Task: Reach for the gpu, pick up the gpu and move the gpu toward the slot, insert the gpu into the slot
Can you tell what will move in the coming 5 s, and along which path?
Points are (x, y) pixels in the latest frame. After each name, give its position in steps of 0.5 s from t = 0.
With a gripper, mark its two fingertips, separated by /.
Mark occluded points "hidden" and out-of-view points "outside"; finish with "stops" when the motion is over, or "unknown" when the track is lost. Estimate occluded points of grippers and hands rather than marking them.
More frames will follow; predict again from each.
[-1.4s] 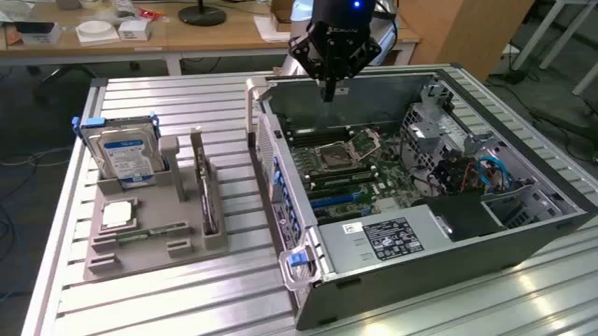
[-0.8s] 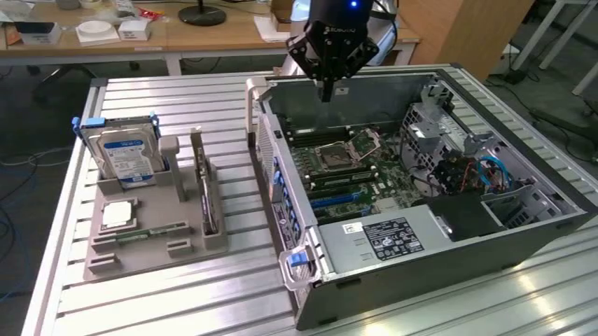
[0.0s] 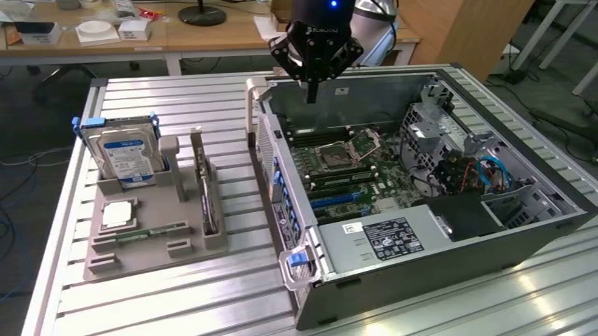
gripper: (309, 100)/(309, 100) (304, 101)/(304, 101) (298, 101)/(298, 101) (292, 102)/(292, 102) (287, 102)/(286, 102) (280, 103)/(280, 103) (274, 103)/(273, 103) (266, 104)/(266, 104) (259, 105)/(259, 105) (252, 106)/(252, 106) (247, 106)/(246, 106)

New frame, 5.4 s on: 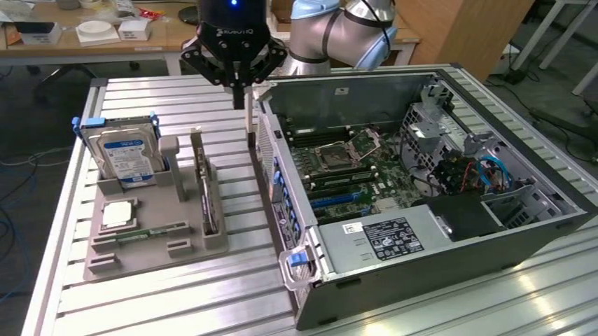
gripper: (240, 107)/(240, 107) (231, 108)/(230, 108) (221, 109)/(221, 109) (211, 110)/(211, 110) (200, 111)/(200, 111) (191, 112)/(190, 112) (181, 113)/(181, 113) (175, 114)/(175, 114) stops

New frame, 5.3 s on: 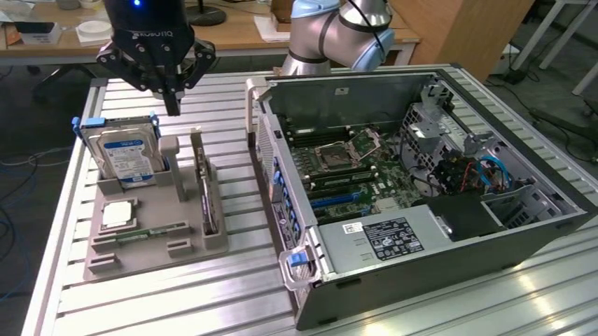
gripper: (175, 114)/(175, 114) (180, 114)/(170, 114) (187, 113)/(162, 114) (191, 112)/(157, 115) (191, 113)/(158, 117) (193, 120)/(160, 124) (197, 125)/(164, 129) (207, 129)/(175, 133) (216, 133)/(185, 137) (218, 139)/(187, 143) (218, 146)/(187, 150)

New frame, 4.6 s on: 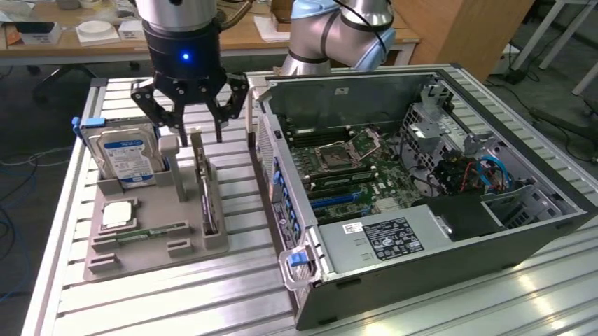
gripper: (218, 140)/(187, 144) (217, 147)/(186, 151) (216, 152)/(186, 156) (215, 156)/(185, 160) (213, 161)/(183, 165) (213, 165)/(184, 169) (214, 170)/(185, 175) (214, 174)/(186, 179) (215, 179)/(187, 184) (217, 183)/(189, 188) (219, 186)/(192, 191)

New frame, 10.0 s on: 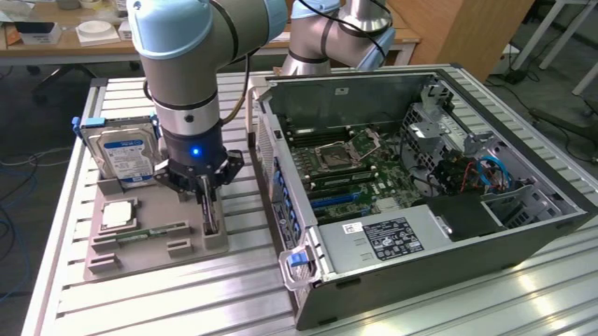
graphics card: (204, 183) (204, 183) (204, 183) (204, 183) (203, 179) (202, 174) (201, 165) (199, 155) (197, 146) (196, 137) (193, 125)
gripper: (213, 197)/(201, 200) (213, 197)/(201, 200) (213, 198)/(203, 200) (213, 198)/(203, 200) (212, 196)/(202, 198) (211, 188)/(201, 190) (209, 179)/(199, 181) (208, 170)/(197, 172) (206, 161)/(195, 162) (205, 150)/(193, 152) (203, 139)/(190, 140)

